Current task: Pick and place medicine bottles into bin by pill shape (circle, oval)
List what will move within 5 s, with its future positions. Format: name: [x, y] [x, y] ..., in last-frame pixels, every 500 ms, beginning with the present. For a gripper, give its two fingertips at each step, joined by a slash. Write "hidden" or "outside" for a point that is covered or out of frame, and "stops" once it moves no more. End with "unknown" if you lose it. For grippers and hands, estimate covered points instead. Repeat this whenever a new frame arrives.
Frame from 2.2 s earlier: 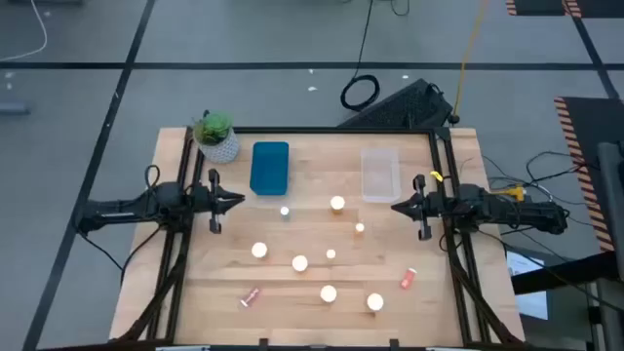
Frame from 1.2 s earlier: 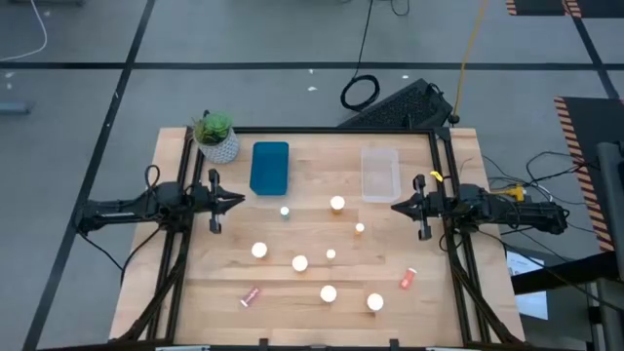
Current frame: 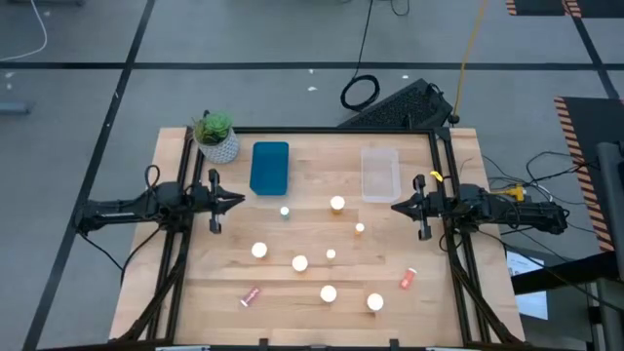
robot's left gripper: [245, 198]/[245, 200] [245, 198]/[245, 200] [245, 198]/[245, 200] [232, 187]/[232, 188] [204, 158]/[204, 158] [228, 163]/[228, 164] [239, 175]/[239, 177] [239, 175]/[239, 177] [249, 184]/[249, 186] [259, 206]/[259, 211] [274, 211]/[274, 223]
robot's right gripper: [391, 208]/[391, 208] [391, 208]/[391, 208] [391, 208]/[391, 208] [391, 208]/[391, 208] [391, 208]/[391, 208] [391, 208]/[391, 208] [404, 191]/[404, 191] [407, 170]/[407, 170] [381, 177]/[381, 177] [363, 204]/[363, 204] [359, 217]/[359, 217]

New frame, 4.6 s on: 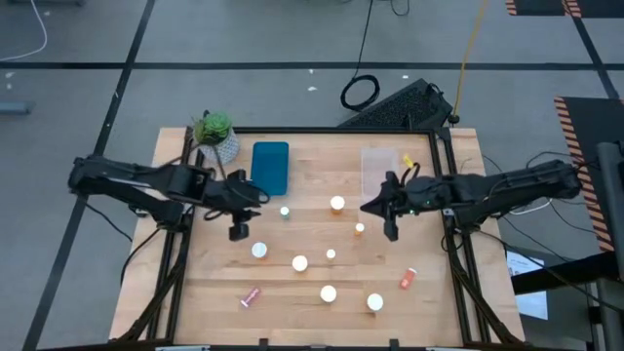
robot's left gripper: [260, 207]/[261, 214] [277, 210]/[278, 222] [285, 211]/[285, 225] [286, 203]/[287, 221] [285, 204]/[288, 218] [286, 204]/[288, 218] [286, 206]/[287, 216] [286, 207]/[287, 214] [306, 201]/[307, 209] [315, 208]/[315, 217] [320, 210]/[320, 218]
robot's right gripper: [360, 209]/[360, 209] [359, 218]/[359, 218] [359, 218]/[359, 218] [359, 217]/[359, 217] [358, 217]/[358, 217] [358, 217]/[358, 217] [358, 217]/[358, 217] [355, 213]/[355, 213] [335, 216]/[336, 209] [319, 220]/[320, 209] [319, 223]/[320, 213]

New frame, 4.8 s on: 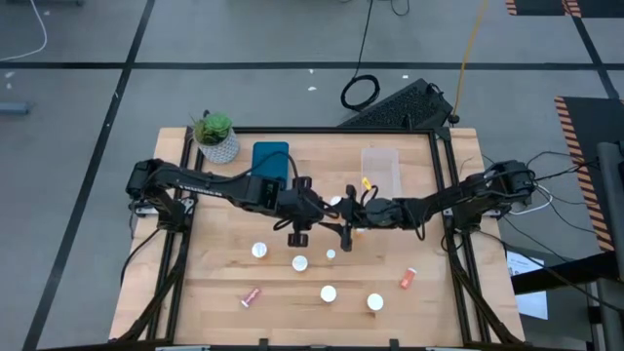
robot's left gripper: [318, 210]/[318, 219] [321, 209]/[320, 218] [323, 204]/[323, 221] [306, 192]/[308, 212] [323, 207]/[324, 225] [332, 207]/[334, 224] [333, 209]/[334, 220] [333, 209]/[334, 217] [331, 208]/[332, 216] [328, 201]/[330, 209] [326, 201]/[328, 208]
robot's right gripper: [319, 222]/[320, 211] [319, 222]/[319, 216] [319, 222]/[319, 216] [323, 220]/[324, 213] [328, 216]/[329, 210] [328, 215]/[329, 208] [328, 215]/[329, 208] [328, 215]/[329, 206] [330, 217]/[332, 201] [344, 209]/[348, 193] [330, 207]/[333, 191]

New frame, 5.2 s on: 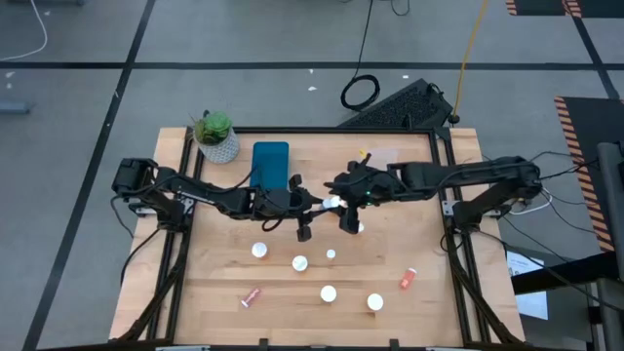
robot's left gripper: [327, 203]/[328, 210] [323, 198]/[324, 206] [321, 197]/[322, 205] [320, 198]/[321, 205] [320, 198]/[321, 205] [320, 198]/[321, 206] [320, 200]/[321, 208] [317, 193]/[321, 211] [318, 195]/[322, 213] [319, 198]/[321, 216] [322, 198]/[324, 216]
robot's right gripper: [328, 209]/[330, 194] [331, 211]/[335, 197] [323, 202]/[328, 189] [320, 206]/[325, 193] [321, 203]/[324, 195] [321, 204]/[324, 195] [320, 205]/[322, 198] [331, 198]/[333, 191] [357, 175]/[360, 168] [379, 156]/[382, 150] [384, 161]/[388, 156]

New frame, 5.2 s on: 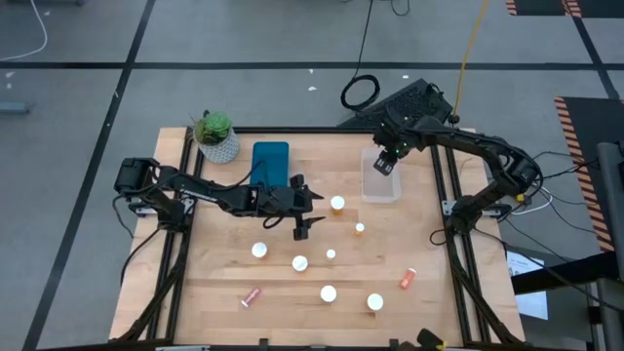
robot's left gripper: [324, 199]/[325, 217] [324, 198]/[326, 216] [325, 198]/[326, 216] [324, 198]/[326, 216] [323, 199]/[324, 217] [316, 206]/[316, 224] [300, 228]/[299, 247] [294, 242]/[293, 262] [294, 244]/[293, 264] stops
robot's right gripper: [383, 159]/[387, 154] [383, 159]/[387, 155] [383, 161]/[387, 155] [382, 163]/[389, 154] [385, 164]/[393, 155] [372, 186]/[379, 174] [352, 220]/[356, 205] [350, 236]/[352, 222] [354, 232]/[357, 219] stops

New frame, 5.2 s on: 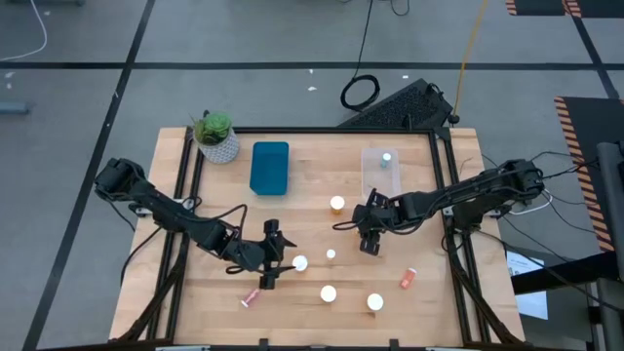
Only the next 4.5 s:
small orange bottle with white cap: hidden [358, 230] [355, 227] [356, 206] hidden hidden hidden hidden hidden hidden
robot's right gripper: [358, 231]/[361, 222] [357, 231]/[359, 224] [352, 228]/[353, 220] [358, 211]/[359, 203] [363, 177]/[365, 170] [369, 157]/[372, 151] [370, 162]/[374, 156] stops

